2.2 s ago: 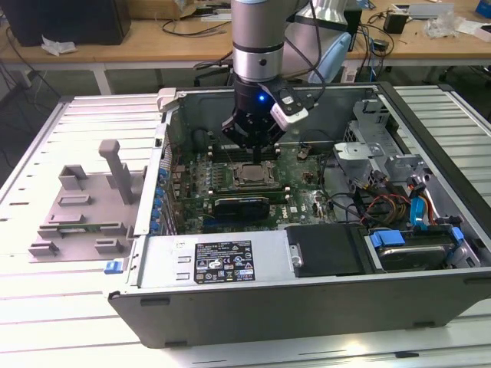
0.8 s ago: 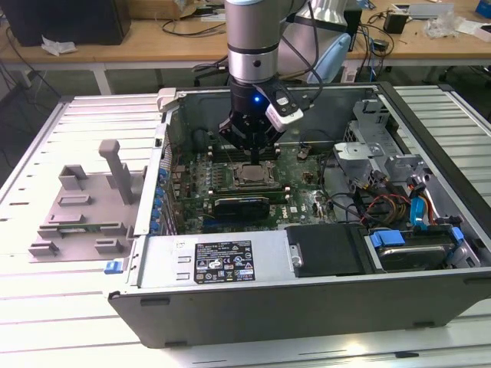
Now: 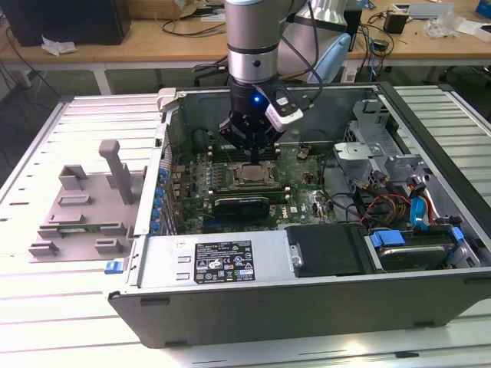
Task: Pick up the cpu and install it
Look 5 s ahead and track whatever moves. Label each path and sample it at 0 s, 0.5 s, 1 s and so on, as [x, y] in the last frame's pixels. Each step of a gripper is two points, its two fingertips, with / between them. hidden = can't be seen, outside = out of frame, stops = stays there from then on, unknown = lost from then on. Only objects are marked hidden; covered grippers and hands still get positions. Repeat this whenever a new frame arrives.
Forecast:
gripper: [254, 163]/[254, 163] [249, 163]/[248, 163] [239, 163]/[238, 163] [234, 163]/[234, 164] [234, 159]/[234, 159] [234, 153]/[234, 153] [234, 151]/[233, 152] [227, 152]/[227, 152] [220, 151]/[220, 151] [217, 146]/[217, 146] [215, 140]/[215, 140]

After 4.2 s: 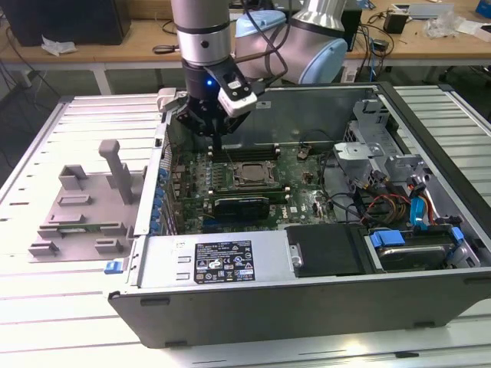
metal socket lever with hooked end: [228, 155] [228, 155] [228, 155] [228, 155] [230, 154] [231, 153] [234, 153] [239, 154] [244, 155] stops
gripper: [218, 149]/[218, 149] [216, 143]/[216, 143] [214, 139]/[214, 139] [214, 140]/[213, 140] [214, 142]/[214, 142] [219, 142]/[219, 143] [234, 143]/[233, 143] [243, 143]/[242, 143] [243, 144]/[243, 144] [246, 145]/[245, 145] [248, 147]/[248, 147]

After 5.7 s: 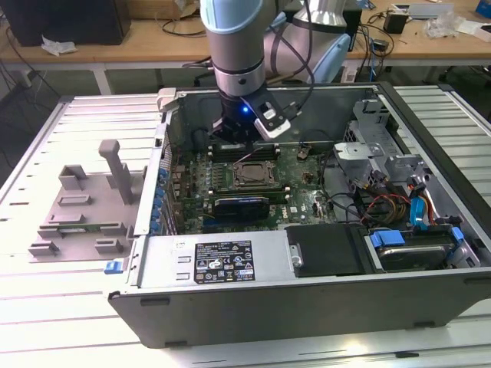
gripper: [250, 151]/[250, 152] [253, 153]/[252, 153] [253, 155]/[253, 155] [253, 155]/[253, 155] [253, 154]/[253, 154] [254, 154]/[253, 154] [256, 155]/[256, 155] [256, 154]/[255, 154] [254, 156]/[254, 156] stops

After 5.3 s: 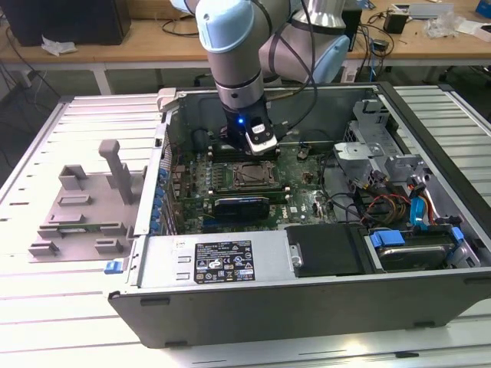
gripper: [257, 160]/[257, 160] [257, 158]/[257, 158] [257, 162]/[257, 162] [256, 170]/[255, 170] [255, 170]/[255, 170] [252, 170]/[252, 170] [253, 169]/[252, 169] [253, 169]/[253, 169] [253, 163]/[253, 163] stops

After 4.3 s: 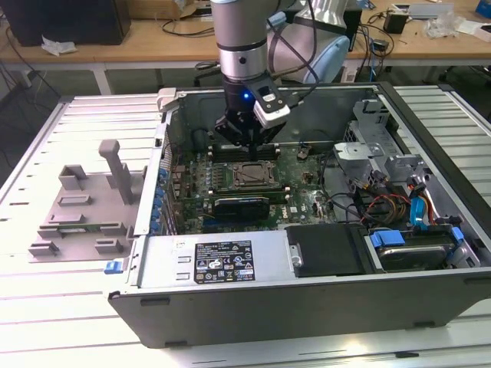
gripper: [254, 160]/[254, 160] [252, 160]/[252, 160] [255, 160]/[255, 160] [255, 161]/[255, 161] [255, 160]/[255, 160] [255, 159]/[255, 159] [255, 159]/[255, 159] [255, 159]/[255, 159] [256, 162]/[255, 162] [256, 167]/[256, 167] [256, 171]/[256, 171]

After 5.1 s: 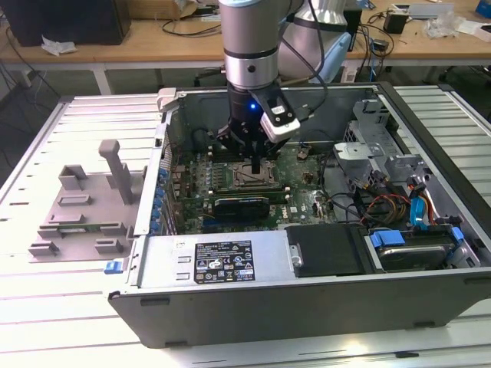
gripper: [256, 172]/[256, 172] [256, 174]/[256, 174] [253, 176]/[253, 176] [252, 177]/[251, 177] [249, 180]/[249, 180] [248, 183]/[248, 183] [247, 184]/[247, 184] [245, 184]/[244, 184] [239, 185]/[239, 185] stops

